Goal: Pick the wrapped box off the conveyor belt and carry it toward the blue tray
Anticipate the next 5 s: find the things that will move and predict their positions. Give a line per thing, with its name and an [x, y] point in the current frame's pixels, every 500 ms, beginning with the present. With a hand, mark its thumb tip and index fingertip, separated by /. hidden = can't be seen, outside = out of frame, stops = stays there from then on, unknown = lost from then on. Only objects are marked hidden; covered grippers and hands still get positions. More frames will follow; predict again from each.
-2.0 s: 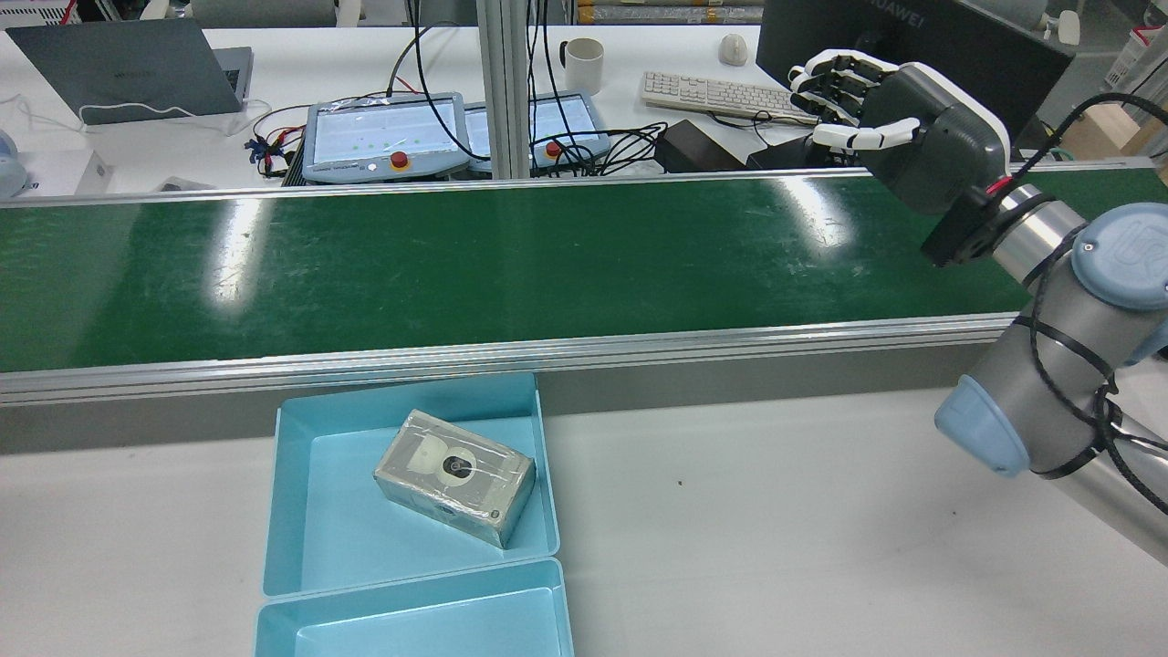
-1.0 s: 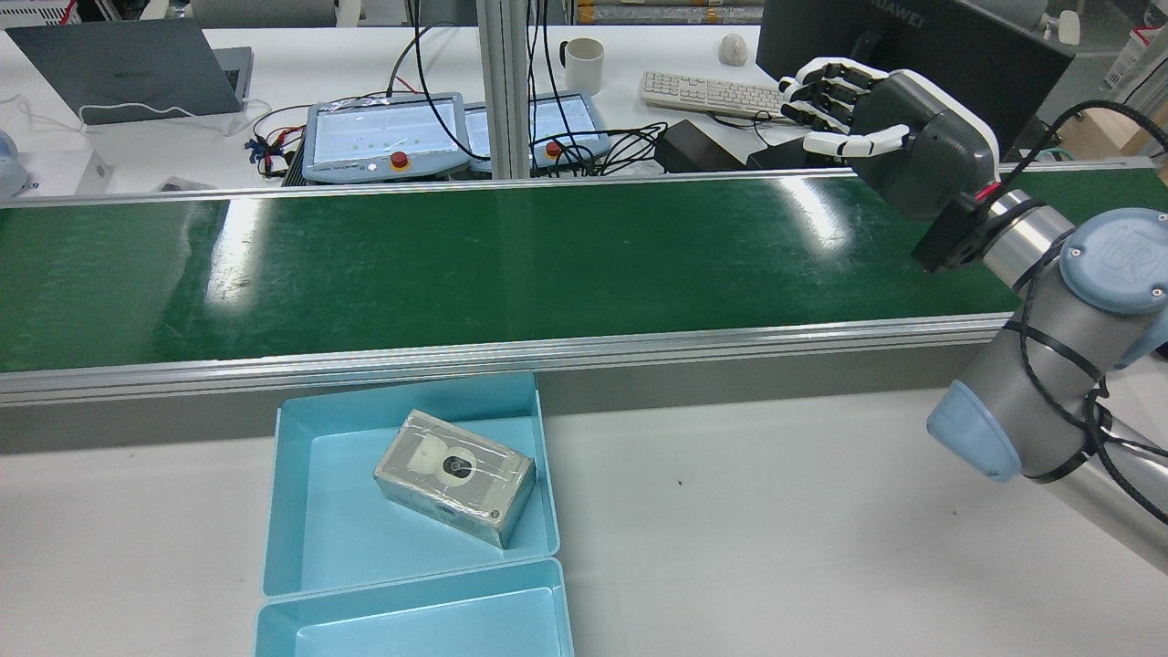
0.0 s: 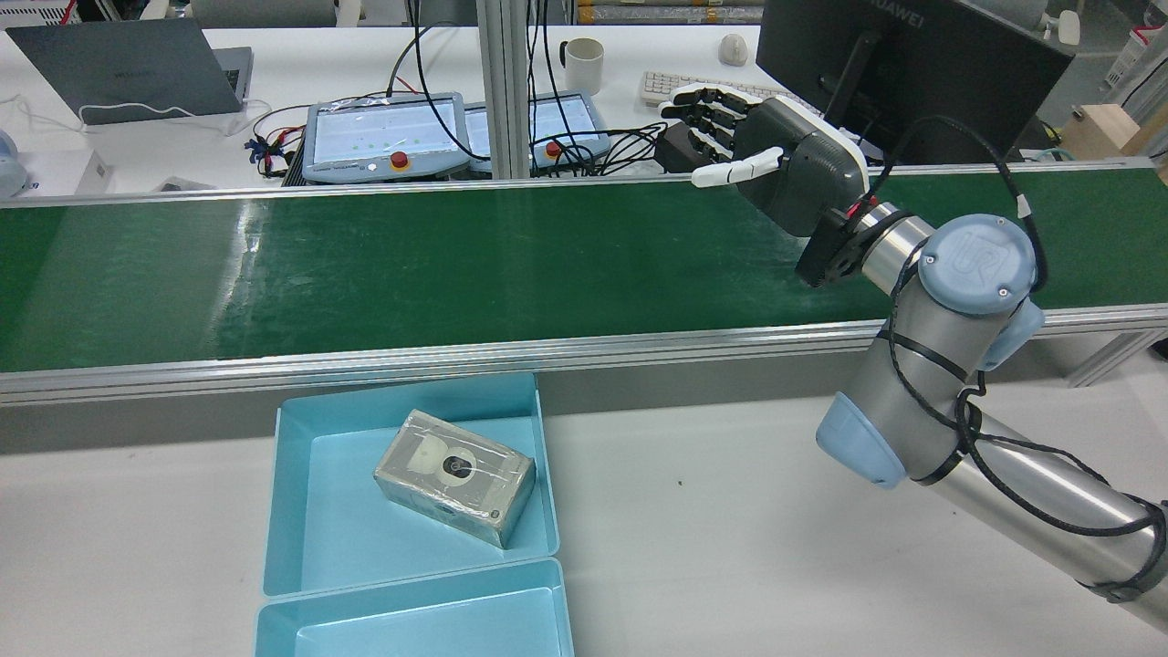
white plastic-wrapped box: hidden hidden hidden hidden hidden [7, 246] [14, 240] [25, 229] [40, 223] [59, 221] [83, 219]
black and white robot hand: [692, 179]/[668, 99] [688, 170]/[664, 93] [684, 161]/[659, 88] [688, 164]/[668, 94] [686, 161]/[670, 92] [695, 147]/[679, 73] [703, 131]/[687, 60] [705, 128]/[688, 57] [703, 125]/[687, 52] [703, 122]/[687, 47] [674, 156]/[662, 83]

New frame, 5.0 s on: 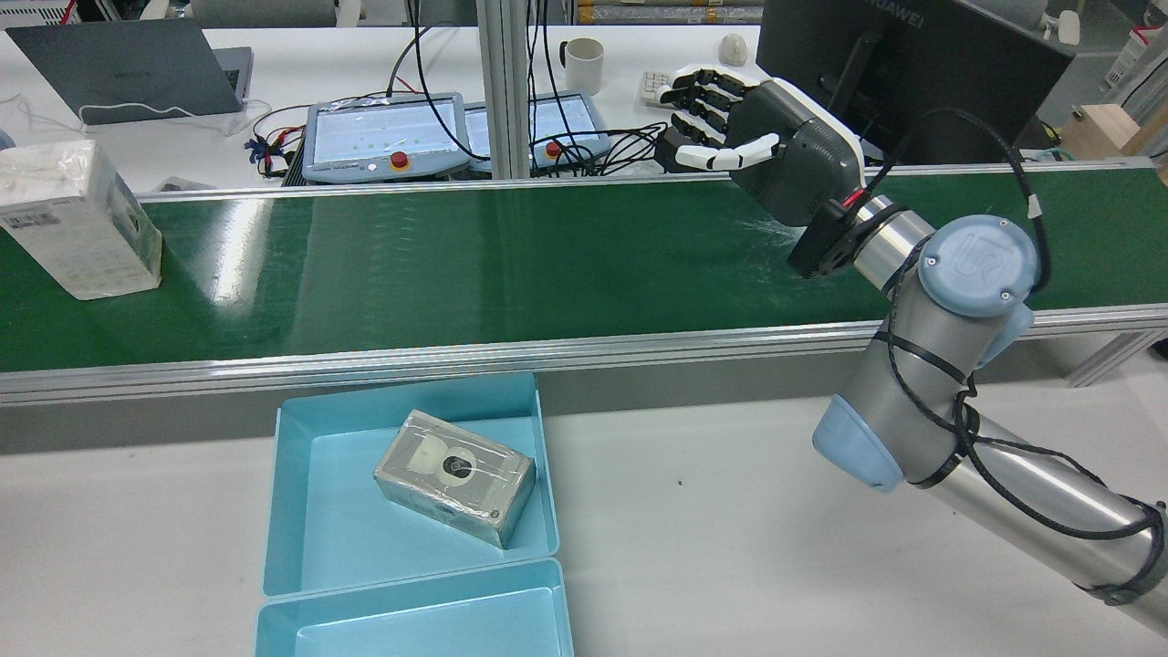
white plastic-wrapped box: [82, 219] [109, 217] [139, 216] [169, 215] [197, 214] [226, 213] [257, 212] [287, 210] [316, 209] [344, 208] [374, 206]
black and white robot hand: [675, 155]/[662, 82] [643, 184]/[636, 113] [637, 183]/[627, 112] [627, 181]/[617, 110] [610, 177]/[602, 106] [595, 173]/[589, 102] stops

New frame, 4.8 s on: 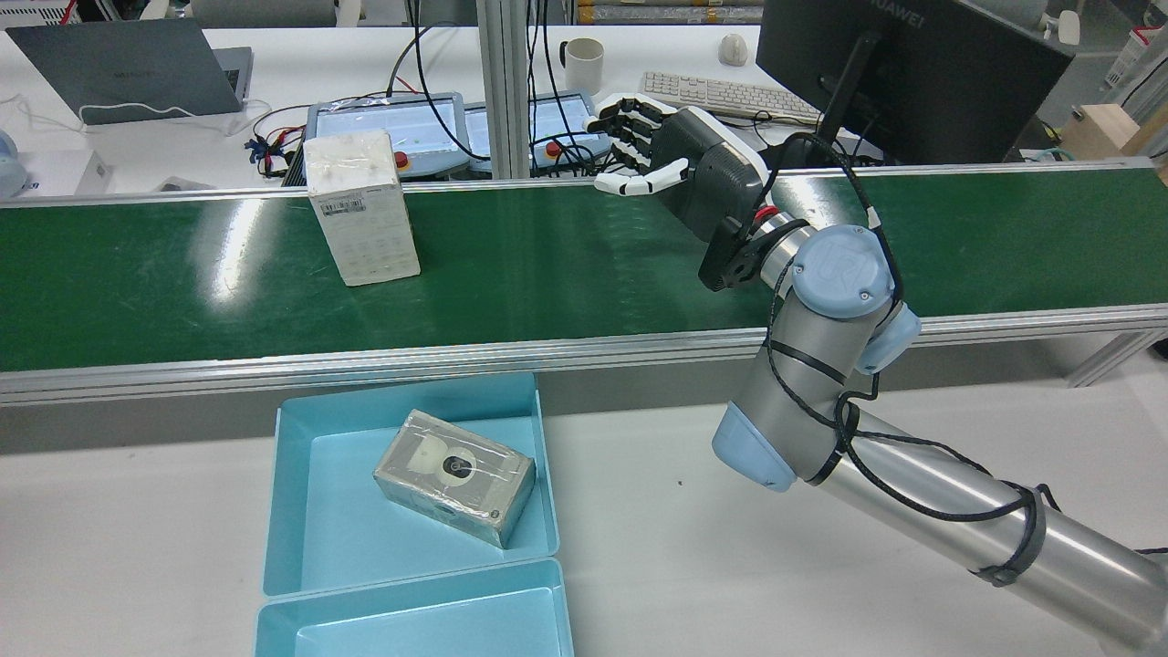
white plastic-wrapped box: [361, 206] [391, 205] [420, 204] [447, 203] [475, 202] [504, 201] [534, 200] [554, 198] [552, 201] [539, 201] [490, 257]
black and white robot hand: [595, 181]/[593, 106] [595, 178]/[591, 106] [594, 176]/[588, 104] [592, 176]/[588, 103] [586, 183]/[582, 109] [578, 195]/[572, 118] [575, 199]/[569, 118] [566, 194]/[561, 112] [552, 208]/[553, 120] [541, 228]/[547, 124] [493, 297]/[498, 172]

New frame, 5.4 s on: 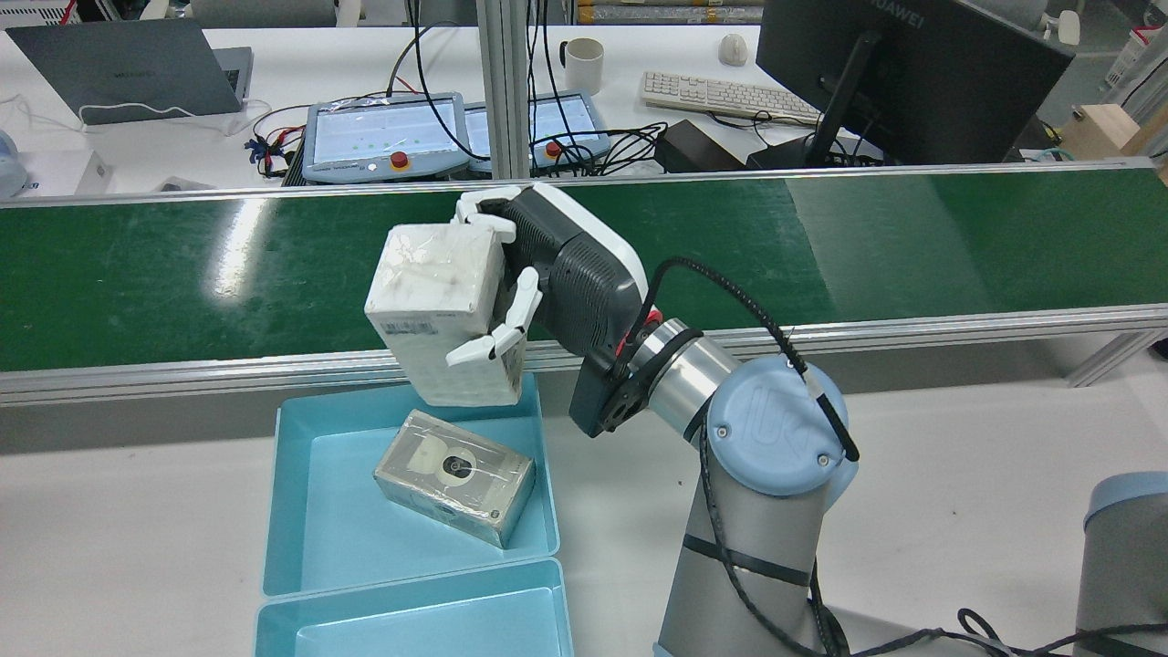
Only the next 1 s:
white plastic-wrapped box: [447, 312] [431, 404] [415, 497]
black and white robot hand: [447, 360]/[453, 223] [427, 405]/[415, 280] [406, 451]/[377, 337]

